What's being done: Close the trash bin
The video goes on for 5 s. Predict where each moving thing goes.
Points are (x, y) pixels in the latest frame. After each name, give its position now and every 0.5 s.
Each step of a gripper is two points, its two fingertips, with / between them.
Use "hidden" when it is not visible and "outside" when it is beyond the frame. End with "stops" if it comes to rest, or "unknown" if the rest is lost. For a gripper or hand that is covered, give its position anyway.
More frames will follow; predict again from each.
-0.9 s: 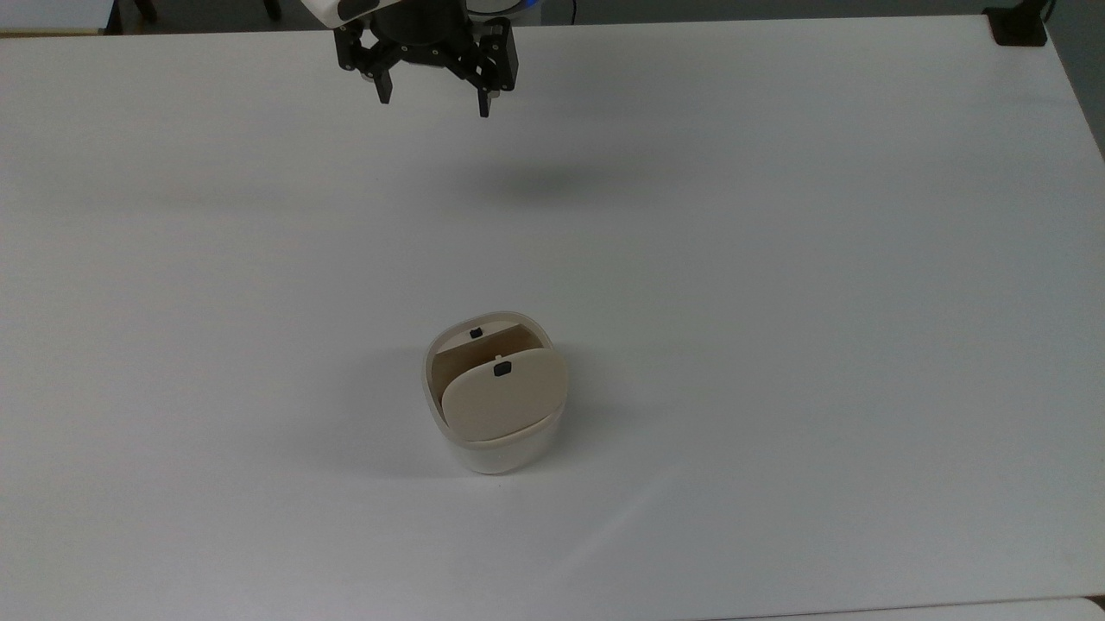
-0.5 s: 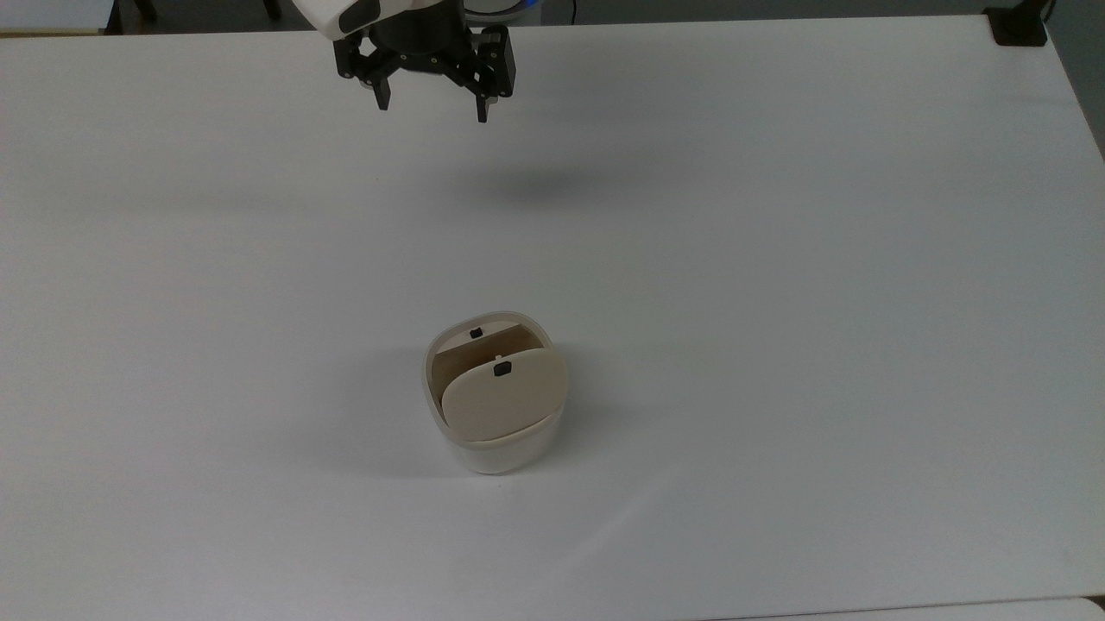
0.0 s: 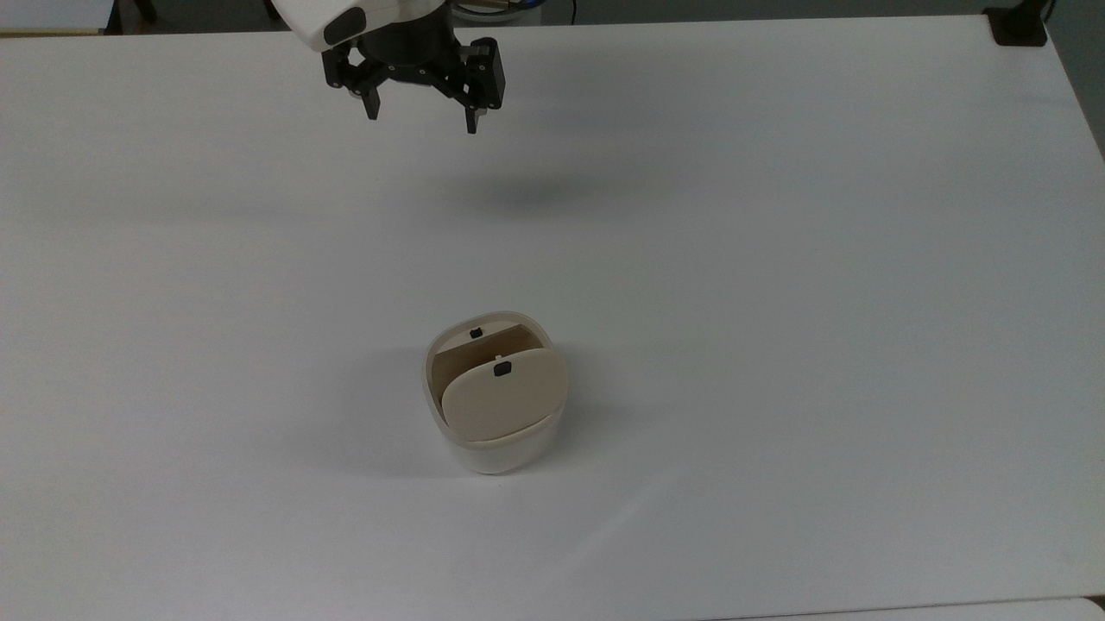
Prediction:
beige trash bin lid: (506, 393) (506, 393) (506, 393) (506, 393) (506, 393) (501, 387) (495, 378) (494, 376) (491, 373) stops
gripper: (382, 118)/(471, 130) (382, 133)/(460, 141) (426, 228)/(445, 227) (492, 307)/(494, 307) (523, 357)/(524, 356) (503, 386)/(504, 386) (499, 347)/(500, 346) (499, 347)/(500, 346) (501, 345)/(501, 344) (480, 278)/(501, 276) (399, 115)/(488, 118)

